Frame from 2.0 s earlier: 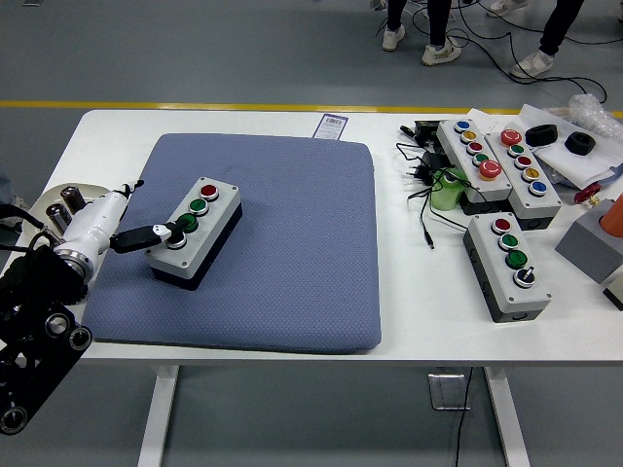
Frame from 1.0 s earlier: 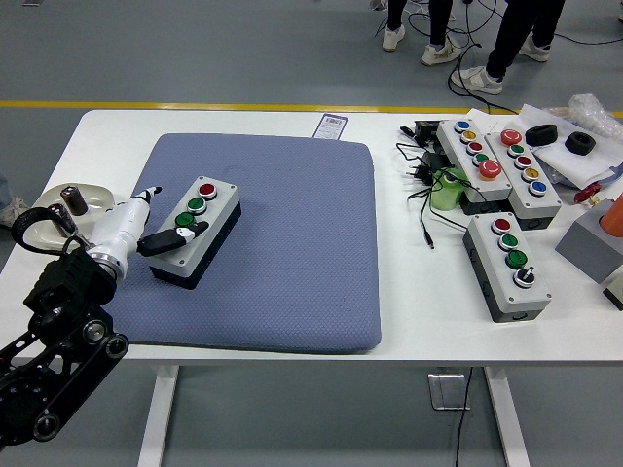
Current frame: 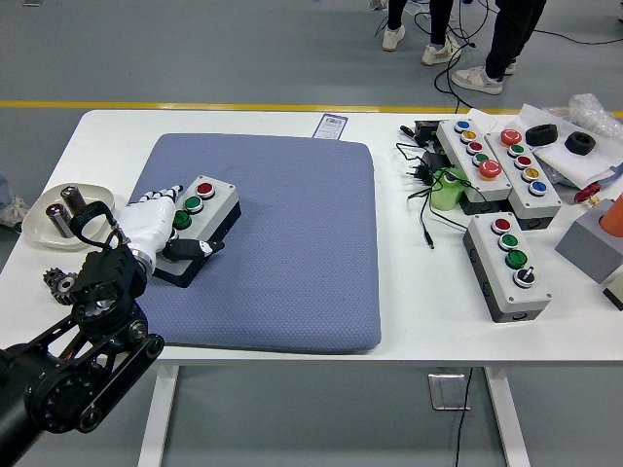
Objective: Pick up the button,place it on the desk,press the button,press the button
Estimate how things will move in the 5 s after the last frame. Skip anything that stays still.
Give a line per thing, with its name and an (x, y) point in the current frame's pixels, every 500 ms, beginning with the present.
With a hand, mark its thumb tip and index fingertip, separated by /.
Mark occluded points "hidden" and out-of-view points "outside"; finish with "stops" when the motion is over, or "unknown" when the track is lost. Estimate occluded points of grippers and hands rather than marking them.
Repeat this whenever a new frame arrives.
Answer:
grey control box with red and green buttons: (192, 231) (190, 230) (187, 228) (182, 223) (183, 222) (201, 210) (208, 205) (200, 221) (194, 238) (187, 237) (181, 239)
white and black robot hand: (222, 245)/(181, 188) (201, 258)/(177, 192) (198, 255)/(174, 191) (191, 250)/(167, 188) (191, 249)/(171, 188) (206, 239)/(196, 175) (207, 236)/(210, 168) (197, 250)/(205, 184) (195, 261)/(201, 203) (189, 258)/(191, 202) (182, 260)/(183, 205)

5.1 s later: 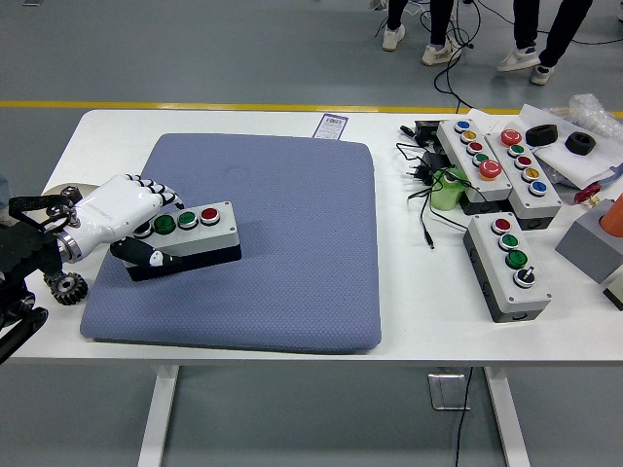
white and black robot hand: (181, 261)/(182, 206) (187, 245)/(195, 171) (201, 223)/(195, 175) (207, 212)/(191, 199) (201, 215)/(190, 210) (200, 222)/(190, 216) (204, 219)/(193, 214) (217, 214)/(207, 207) (222, 221)/(210, 215) (212, 210)/(203, 199) (162, 133)/(165, 115)

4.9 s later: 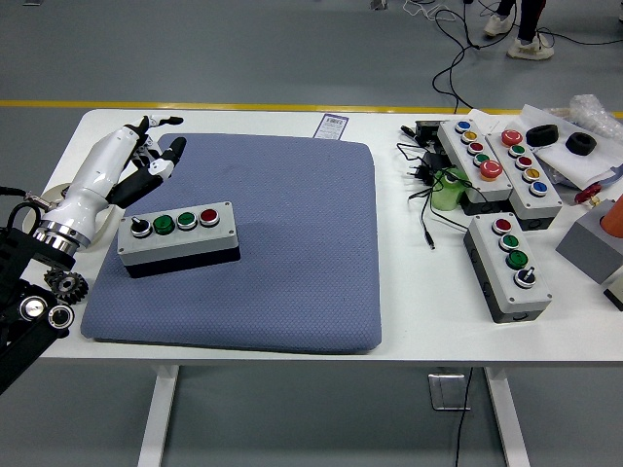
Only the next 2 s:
white and black robot hand: (182, 141)/(181, 121) (81, 102)/(99, 93) (45, 95)/(71, 93) stops

